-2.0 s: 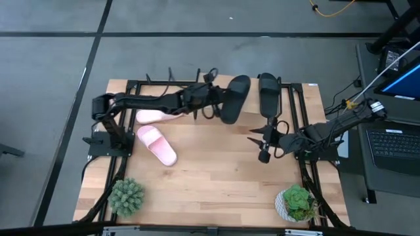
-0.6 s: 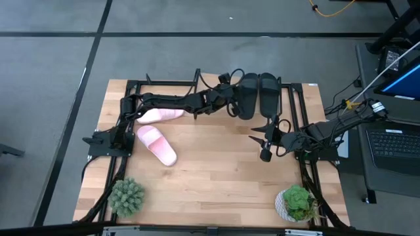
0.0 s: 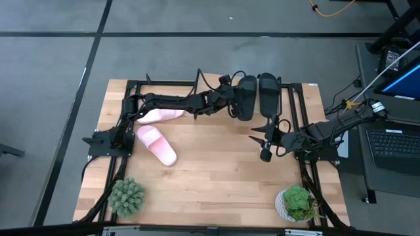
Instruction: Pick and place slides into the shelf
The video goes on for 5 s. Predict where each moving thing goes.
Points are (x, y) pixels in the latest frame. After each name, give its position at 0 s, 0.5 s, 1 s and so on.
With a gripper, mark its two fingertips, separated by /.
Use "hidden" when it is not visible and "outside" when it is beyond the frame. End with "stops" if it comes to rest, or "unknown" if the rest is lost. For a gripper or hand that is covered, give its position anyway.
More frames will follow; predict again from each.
robot's left gripper: (243, 89)/(243, 89) (244, 89)/(245, 91) (246, 88)/(248, 93) (242, 93)/(242, 95) (221, 106)/(221, 106) (199, 108)/(199, 108) (192, 107)/(192, 107) stops
robot's right gripper: (249, 137)/(251, 130) (249, 137)/(251, 130) (249, 137)/(251, 130) (249, 137)/(251, 130) (251, 134)/(252, 127) (246, 129)/(247, 122) (244, 123)/(245, 116) (242, 125)/(243, 118) (243, 120)/(244, 119) (244, 116)/(245, 116) (249, 114)/(249, 114)

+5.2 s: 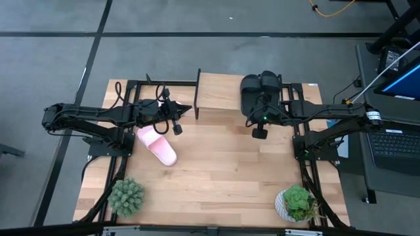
robot's left gripper: (192, 107)/(192, 107) (192, 107)/(192, 107) (192, 107)/(192, 107) (192, 107)/(192, 107) (192, 109)/(192, 109) (192, 109)/(192, 109) (193, 111)/(193, 111) (193, 111)/(193, 111) (183, 110)/(183, 110) (176, 114)/(176, 114) (164, 101)/(164, 101)
robot's right gripper: (250, 115)/(250, 114) (250, 113)/(250, 112) (250, 111)/(250, 111) (252, 113)/(253, 112) (253, 114)/(254, 111) (254, 114)/(255, 112) (254, 116)/(256, 110) (249, 114)/(252, 106) (243, 113)/(243, 112) (232, 127)/(232, 127) (231, 130)/(231, 129)

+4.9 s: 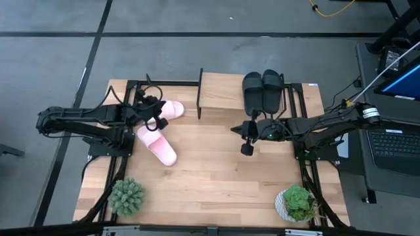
robot's left gripper: (165, 102)/(166, 102) (161, 103)/(161, 103) (161, 101)/(161, 101) (155, 106)/(155, 106) (155, 104)/(155, 104) (155, 101)/(156, 103) (153, 99)/(155, 107) (153, 98)/(155, 106) (161, 104)/(160, 112) stops

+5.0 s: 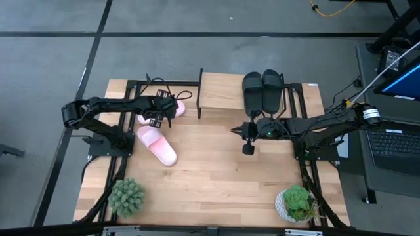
pink slide sandal: (161, 112) (163, 112) (162, 107) (164, 94) (169, 89) (188, 84) (200, 84) (210, 88) (217, 91) stops
robot's left gripper: (164, 104)/(162, 111) (165, 109)/(165, 111) (162, 102)/(162, 102) (159, 88)/(159, 88) (162, 82)/(162, 82) (181, 77)/(181, 77) (201, 79)/(201, 79) (210, 82)/(210, 82) stops
robot's right gripper: (231, 132)/(232, 130) (231, 131)/(231, 130) (231, 131)/(231, 130) (228, 127)/(228, 127) (230, 121)/(230, 121) (230, 121)/(231, 120) (232, 121)/(232, 121) (238, 118)/(238, 118) (240, 123)/(240, 123) (240, 126)/(240, 125) (241, 126)/(241, 126)

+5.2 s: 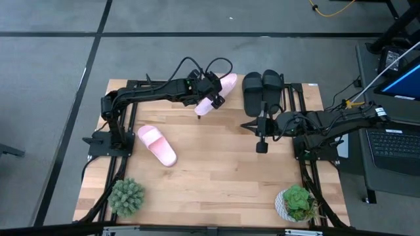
pink slide sandal: (216, 94) (216, 94) (216, 94) (216, 94) (216, 94) (216, 94) (216, 93) (216, 93) (216, 91) (221, 89) (229, 91)
robot's left gripper: (213, 84)/(214, 86) (214, 83)/(216, 86) (216, 84)/(217, 86) (208, 86)/(208, 86) (193, 95)/(193, 95) (178, 103)/(178, 103) (176, 109)/(176, 109) stops
robot's right gripper: (241, 127)/(241, 126) (241, 128)/(241, 128) (241, 130)/(241, 130) (233, 129)/(233, 129) (222, 122)/(222, 122) (210, 116)/(211, 110) (209, 115)/(210, 109) (209, 116)/(210, 110) (211, 113)/(211, 112) (215, 109)/(215, 108) (226, 106)/(226, 105)

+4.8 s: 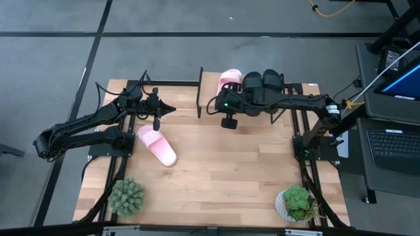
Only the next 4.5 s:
pink slide sandal: (228, 91) (231, 92) (232, 92) (232, 92) (232, 92) (230, 92) (224, 92) (218, 91) (214, 89) (212, 90)
robot's right gripper: (222, 106)/(222, 105) (226, 106)/(226, 106) (228, 109)/(228, 108) (229, 111)/(229, 111) (229, 112)/(229, 111) (224, 109)/(224, 109) (220, 106)/(220, 106) (216, 109)/(216, 108) (211, 109)/(211, 109) (209, 110)/(209, 110)

